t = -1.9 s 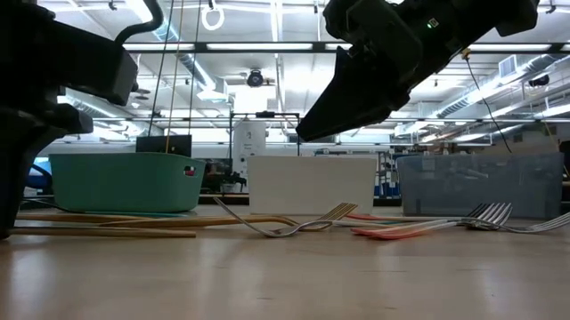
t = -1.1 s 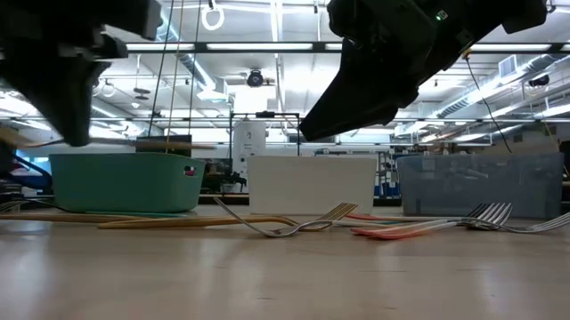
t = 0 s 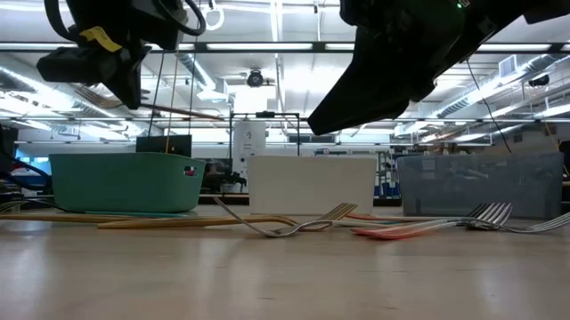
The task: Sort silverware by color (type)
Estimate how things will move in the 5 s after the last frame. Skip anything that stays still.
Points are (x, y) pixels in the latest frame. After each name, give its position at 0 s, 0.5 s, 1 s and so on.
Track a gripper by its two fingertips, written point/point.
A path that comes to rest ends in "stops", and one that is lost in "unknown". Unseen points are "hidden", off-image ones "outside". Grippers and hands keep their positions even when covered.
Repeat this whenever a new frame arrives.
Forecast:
wood-handled fork: (149, 106) (137, 108) (131, 121) (126, 140) (122, 160) hidden hidden hidden hidden hidden hidden
robot's left gripper: (135, 105)/(134, 106) (124, 107)/(123, 108) (116, 130)/(115, 131) (117, 142)/(117, 143) (112, 156)/(112, 157) (115, 161)/(115, 162) (113, 160)/(112, 165) (142, 130)/(143, 134) (169, 102)/(165, 102) (153, 110)/(143, 107) (132, 162)/(118, 163)
robot's right gripper: (311, 125)/(316, 131) (311, 121)/(315, 126) (309, 120)/(313, 125) (307, 118)/(311, 124) stops

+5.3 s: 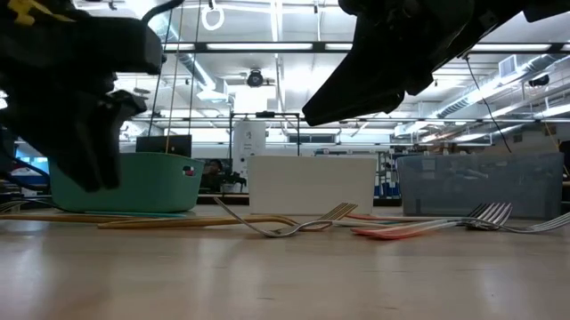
wood-handled fork: (53, 218) (53, 218) (53, 218) (53, 218) (53, 218) (53, 218) (53, 218) (53, 218) (48, 217) (53, 195) (69, 158)
teal-handled fork: (93, 211) (91, 211) (90, 211) (94, 210) (98, 210) (100, 210) (100, 210) (100, 210) (100, 210) (107, 209) (107, 209)
robot's left gripper: (112, 191)/(95, 194) (77, 213)/(58, 216) (37, 211)/(14, 215) (37, 208)/(18, 213) (57, 201)/(46, 208) (23, 206)/(8, 212) (13, 210)/outside outside outside outside (30, 160)/(27, 160)

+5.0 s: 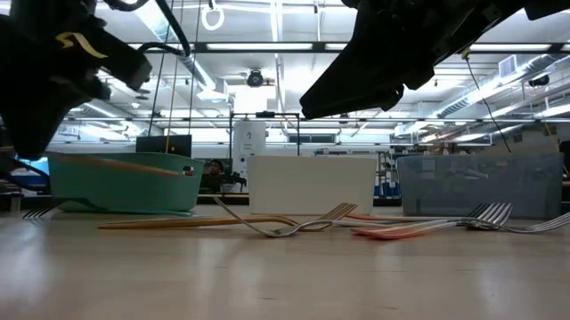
wood-handled fork: (69, 158) (104, 136) (127, 129) (133, 135) (131, 142) hidden hidden hidden hidden hidden hidden
robot's left gripper: (30, 160)/(27, 160) (93, 134)/(92, 135) (112, 135)/(111, 137) (122, 138)/(121, 139) (125, 147)/(124, 147) (114, 158)/(113, 158) (110, 170)/(109, 170) (111, 170)/(110, 171) (134, 148)/(134, 148) (164, 125)/(159, 123) (180, 105)/(175, 100)
robot's right gripper: (304, 107)/(307, 115) (305, 107)/(308, 115) (310, 110)/(312, 117) (330, 84)/(328, 88) (329, 92)/(323, 97) (321, 91)/(317, 97) (318, 70)/(315, 77) (320, 49)/(317, 58) (321, 46)/(318, 57) (326, 58)/(323, 68) (289, 130)/(290, 135)

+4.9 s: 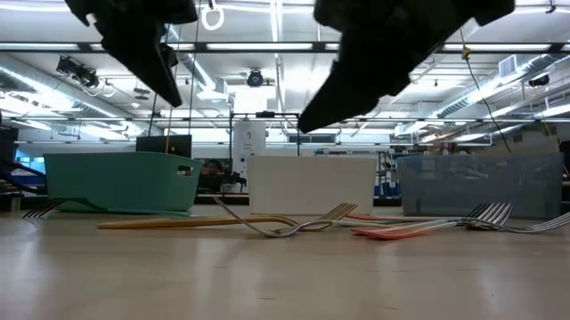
robot's left gripper: (179, 105)/(173, 100) (174, 114)/(165, 113) (172, 139)/(160, 139) (170, 144)/(161, 144) (169, 144)/(160, 144) (172, 142)/(164, 140) (187, 124)/(181, 120) (195, 113)/(189, 108) (187, 106)/(177, 100) (180, 72)/(164, 65) (183, 69)/(168, 60)
robot's right gripper: (301, 124)/(300, 129) (261, 157)/(265, 160) (296, 192)/(300, 194) (338, 171)/(342, 174) (406, 198)/(407, 197) (419, 216)/(419, 215) (420, 215)/(420, 215) (413, 215)/(414, 215) (414, 223)/(414, 223) (400, 226)/(400, 226) (396, 208)/(396, 208)

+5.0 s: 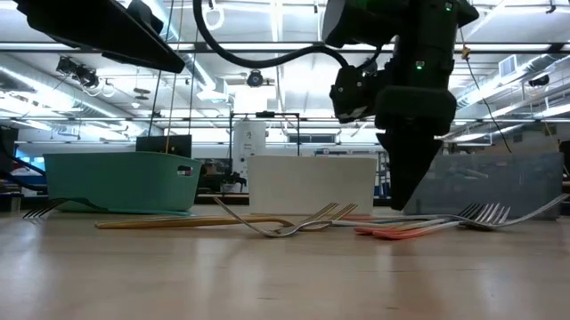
pink-handled fork: (321, 223) (321, 223) (321, 223) (321, 223) (321, 223) (323, 221) (337, 220) (334, 222) stops
pink-handled fork: (454, 216) (454, 216) (450, 215) (446, 215) (448, 215) (450, 215) (450, 215) (457, 216) (462, 217) (469, 220) (473, 220)
pink-handled fork: (444, 226) (444, 226) (444, 226) (446, 226) (448, 226) (450, 226) (450, 226) (453, 226) (454, 226) stops
pink-handled fork: (430, 224) (430, 224) (430, 224) (433, 224) (437, 224) (439, 224) (439, 224) (442, 224) stops
robot's left gripper: (183, 69)/(168, 60) (183, 67)/(169, 58) (181, 68)/(168, 56) (185, 72)/(174, 59) (181, 71)/(168, 59) (178, 76)/(165, 65) (178, 77)/(165, 65) (176, 79)/(163, 68) stops
robot's right gripper: (396, 208)/(396, 208) (375, 205)/(377, 203) (368, 223)/(373, 221) (372, 221)/(372, 221) (379, 204)/(379, 204) (427, 217)/(424, 215) (433, 225)/(432, 224) (435, 223)/(435, 223) (430, 209)/(430, 209) (446, 219)/(445, 216) (416, 206)/(418, 206)

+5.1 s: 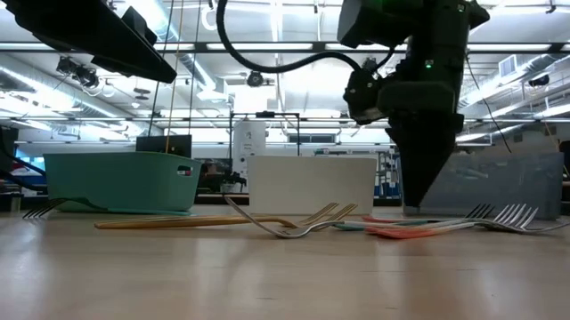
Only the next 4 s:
pink-handled fork: (473, 220) (471, 220) (475, 222) (468, 209) (472, 217) (476, 221) stops
pink-handled fork: (459, 227) (459, 227) (475, 228) stops
pink-handled fork: (446, 224) (446, 224) (459, 226) stops
teal-handled fork: (416, 222) (417, 223) (426, 224) stops
robot's right gripper: (411, 205)/(414, 205) (432, 231)/(437, 231) (454, 233)/(454, 233) (437, 214)/(437, 214) (431, 207)/(431, 207) (482, 180)/(480, 181) outside outside/(546, 175) outside

